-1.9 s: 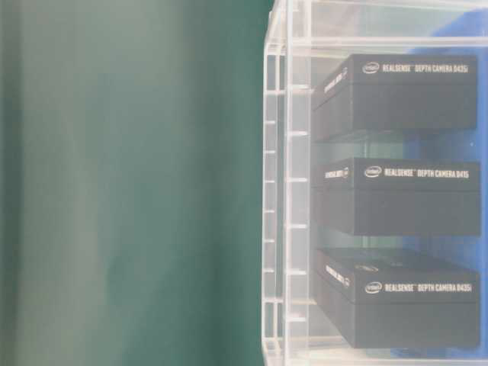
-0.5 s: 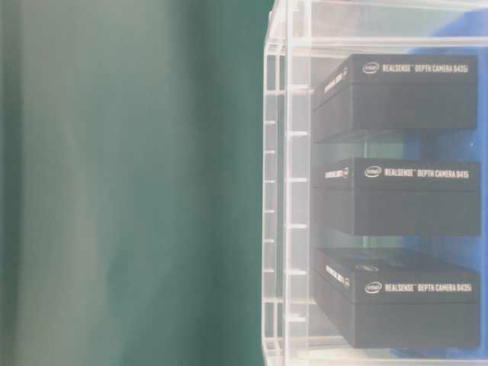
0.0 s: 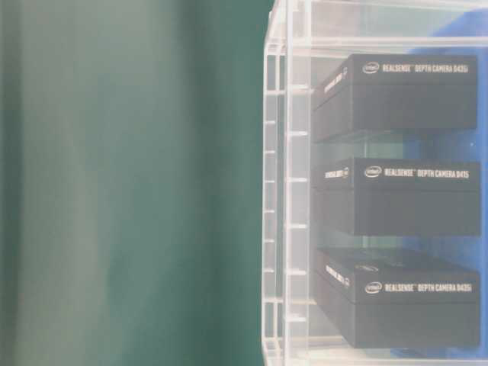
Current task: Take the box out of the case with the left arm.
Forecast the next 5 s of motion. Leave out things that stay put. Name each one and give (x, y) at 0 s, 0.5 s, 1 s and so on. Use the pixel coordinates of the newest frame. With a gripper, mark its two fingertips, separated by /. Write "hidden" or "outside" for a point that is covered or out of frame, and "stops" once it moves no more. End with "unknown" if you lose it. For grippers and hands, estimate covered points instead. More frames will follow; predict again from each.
robot's left gripper: outside outside outside outside outside outside outside outside outside outside outside/(142, 325)

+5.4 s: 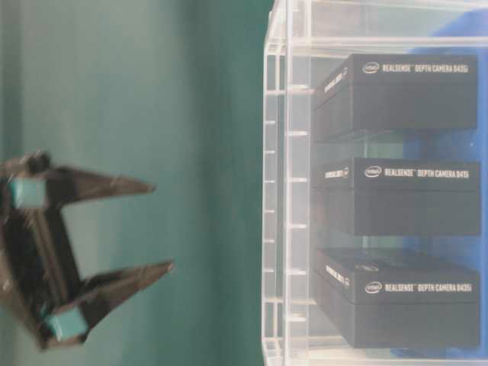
black RealSense D415 box: (396, 197) (396, 197) (396, 197) (396, 197) (396, 197) (396, 197) (396, 197) (396, 197) (394, 196) (391, 196) (362, 192)
robot's left gripper: (165, 277)/(145, 186) (189, 236)/(174, 143) (190, 238)/(175, 145) (191, 238)/(177, 145) (228, 242)/(218, 150) (286, 238)/(277, 147) (325, 243)/(318, 154) (354, 243)/(348, 154) (353, 241)/(347, 153) (351, 215)/(344, 159) (318, 222)/(315, 165)

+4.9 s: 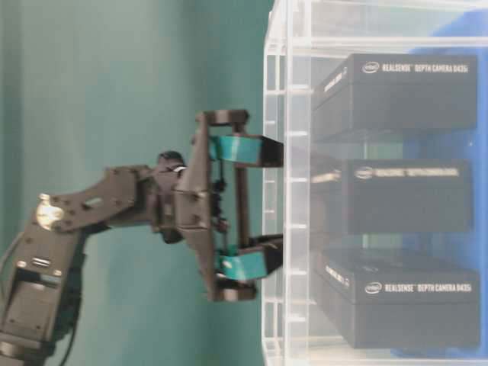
black RealSense D415 box: (388, 196) (263, 185) (155, 204) (155, 208) (157, 208) (158, 208) (156, 206) (129, 222) (112, 238) (112, 245) (196, 248)
robot's left gripper: (336, 224)/(333, 167) (215, 212)/(210, 154) (128, 234)/(123, 174) (128, 234)/(123, 174) (128, 235)/(123, 175) (128, 235)/(123, 175) (125, 234)/(120, 172) (100, 249)/(96, 170) (68, 279)/(62, 178) (68, 280)/(63, 178) (124, 282)/(122, 178)

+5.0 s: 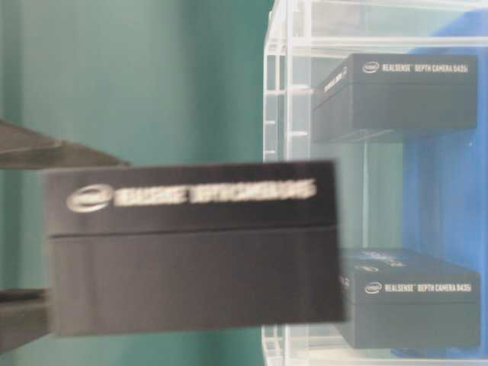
black RealSense D415 box: (195, 248) (299, 248) (403, 247) (466, 242) (467, 227) (468, 215) stops
robot's left gripper: (123, 282)/(122, 178) (265, 286)/(268, 183) (455, 297)/(455, 193) (483, 297)/(481, 192) outside outside/(486, 154) (418, 314)/(399, 147) (242, 276)/(216, 127) (231, 332)/(213, 187) outside outside

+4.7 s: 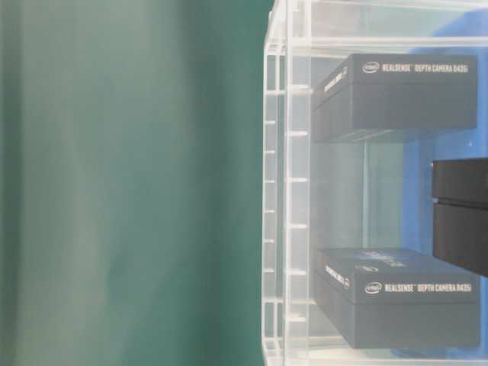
robot's left gripper: outside outside outside outside outside outside (187, 364)/(172, 286) (186, 314)/(175, 234) (186, 316)/(175, 235) (186, 316)/(175, 235) (193, 321)/(184, 239)

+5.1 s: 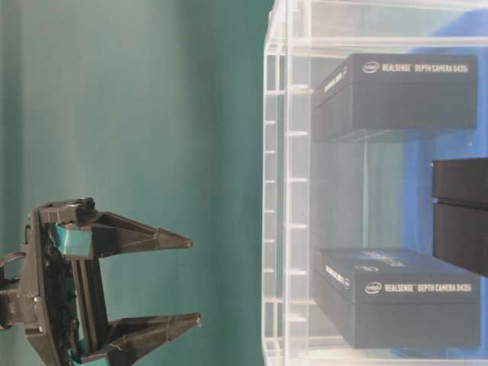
black RealSense D435i box: (396, 298) (396, 298) (396, 298) (396, 297) (396, 296) (395, 296) (343, 297) (222, 303) (155, 315) stops
robot's left gripper: (194, 321)/(185, 239) (245, 325)/(238, 243) (303, 335)/(297, 253) (351, 325)/(349, 243) (353, 319)/(348, 246) (353, 312)/(348, 257) (316, 323)/(312, 267) (172, 323)/(164, 266) (129, 336)/(123, 279) stops

